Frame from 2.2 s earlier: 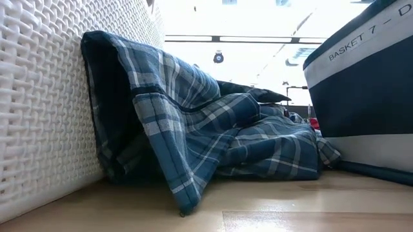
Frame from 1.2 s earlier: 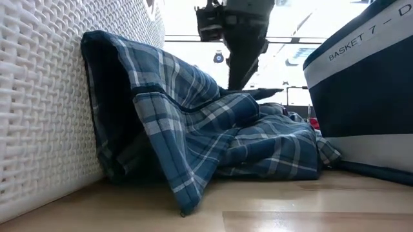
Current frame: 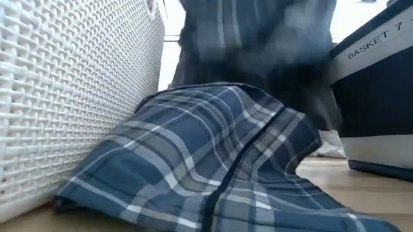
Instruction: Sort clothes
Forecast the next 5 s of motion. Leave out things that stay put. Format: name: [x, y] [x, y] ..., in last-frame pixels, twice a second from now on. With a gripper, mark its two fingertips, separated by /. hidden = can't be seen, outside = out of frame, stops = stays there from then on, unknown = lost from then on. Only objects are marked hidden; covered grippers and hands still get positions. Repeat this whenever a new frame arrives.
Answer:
blue plaid pants: [232, 126] [246, 136] [250, 138] [252, 138] stops
black robot gripper: outside outside outside outside outside [292, 65]/[311, 57] [272, 111]/[291, 104] [268, 129]/[281, 124] outside outside [261, 87]/[284, 81]

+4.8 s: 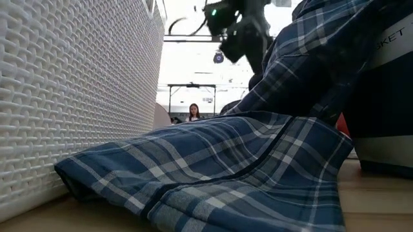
blue plaid pants: [253, 137] [253, 133] [253, 128] [256, 128] [264, 133] [271, 138] [274, 140] [274, 140] [275, 140] [277, 139] [282, 119]
black robot gripper: [261, 87]/[284, 81] outside outside outside outside outside outside [250, 49]/[272, 46] [243, 98]/[258, 88] [260, 118]/[281, 116] [263, 81]/[271, 79]

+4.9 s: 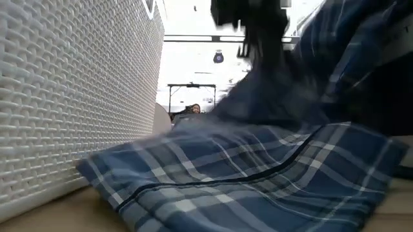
blue plaid pants: [279, 132] [294, 68] [345, 74] [345, 78] [345, 83] [345, 87] [347, 87] [348, 87] [351, 85] [340, 50] hidden
black robot gripper: [263, 81]/[271, 79] outside outside outside outside outside outside [294, 101]/[308, 85] [309, 112]/[320, 102] outside outside

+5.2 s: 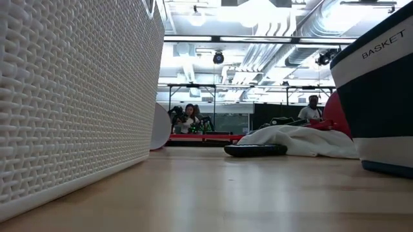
dark camouflage garment: hidden hidden hidden hidden hidden hidden [182, 18] [216, 11] hidden hidden hidden

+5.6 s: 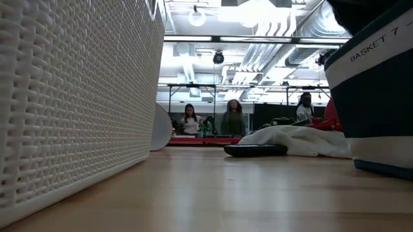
dark camouflage garment: [361, 12] [347, 17] [336, 21] [334, 22] [326, 27] hidden hidden hidden hidden hidden hidden
black robot gripper: outside outside outside outside outside outside outside outside outside [271, 105]/[289, 106] [277, 114]/[295, 114]

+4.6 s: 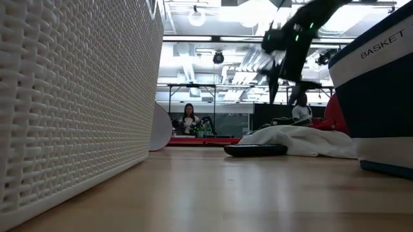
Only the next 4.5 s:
dark green garment: [283, 129] [283, 129] [283, 129] [283, 130] [280, 117] [292, 70] [301, 38] [299, 44] [311, 46] [313, 29]
black robot gripper: [271, 105]/[289, 106] [278, 113]/[295, 114] [279, 113]/[296, 115] [279, 124]/[291, 125] [278, 78]/[288, 79] outside outside outside outside outside

